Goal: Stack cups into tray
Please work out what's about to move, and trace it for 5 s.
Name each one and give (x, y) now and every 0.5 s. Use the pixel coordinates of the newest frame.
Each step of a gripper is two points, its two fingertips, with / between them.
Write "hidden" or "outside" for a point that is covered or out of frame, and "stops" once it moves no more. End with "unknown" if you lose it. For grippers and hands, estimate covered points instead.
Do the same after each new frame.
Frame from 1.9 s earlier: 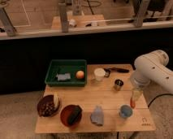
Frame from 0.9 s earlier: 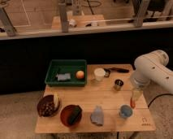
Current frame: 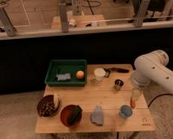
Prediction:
blue cup: (126, 112) (126, 112) (126, 112) (126, 112) (126, 112) (126, 112) (126, 112) (126, 108) (124, 95) (122, 83) (120, 81)
robot's right gripper: (134, 100)/(129, 81) (134, 100)/(129, 81) (134, 100)/(129, 81) (134, 108)/(130, 88) (132, 111)/(128, 92) (129, 113)/(126, 95) (125, 111)/(124, 99) (125, 106)/(124, 102) (124, 94)/(123, 90) (122, 80)/(122, 76) (120, 80)/(119, 72)

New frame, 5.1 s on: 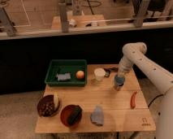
blue cup: (119, 81) (120, 81) (120, 82) (119, 82) (119, 82) (119, 82) (121, 82) (120, 83) (120, 83) (119, 76) (118, 69)
small metal cup: (118, 85) (118, 85) (119, 85) (119, 85) (119, 85) (119, 85) (119, 85) (119, 85) (118, 85) (117, 79) (115, 72)
robot's right gripper: (119, 81)/(118, 72) (119, 81)/(119, 67) (124, 80)/(123, 66) (125, 80)/(124, 66) (124, 81)/(122, 67) (122, 82)/(120, 68) (120, 86)/(118, 73) (118, 88)/(117, 80) (118, 85)/(117, 84) (117, 79)/(117, 79) (116, 69)/(116, 69)

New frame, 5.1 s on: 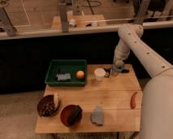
blue cup: (118, 67) (112, 67) (111, 66) (111, 65) (109, 64) (106, 64) (103, 66) (102, 65) (102, 68) (101, 72) (101, 72)
small metal cup: (115, 71) (109, 71) (108, 71) (108, 70) (106, 69) (103, 68) (101, 69) (100, 69) (101, 72) (101, 75) (101, 74)
robot's right gripper: (115, 68)/(115, 67) (109, 67)/(109, 66) (107, 68)/(106, 67) (108, 67)/(108, 67) (108, 64)/(108, 63) (105, 65)/(105, 65) (102, 68)/(103, 65) (100, 69)/(104, 61) (100, 69)/(105, 58) (101, 69)/(105, 59) (102, 73)/(104, 60)

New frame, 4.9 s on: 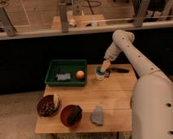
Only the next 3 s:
blue cup: (101, 72) (100, 71) (100, 71) (101, 71) (100, 71) (99, 68) (97, 61)
small metal cup: (101, 74) (100, 74) (100, 74) (100, 74) (100, 74) (98, 71) (97, 64)
white cup: (101, 75) (100, 75) (100, 75) (100, 75) (100, 74) (98, 72) (97, 66)
robot's right gripper: (102, 71)/(105, 59) (100, 75)/(100, 63) (100, 76)/(100, 63) (100, 78)/(100, 66) (99, 76)/(98, 70) (98, 70)/(98, 69) (95, 60)/(95, 59)

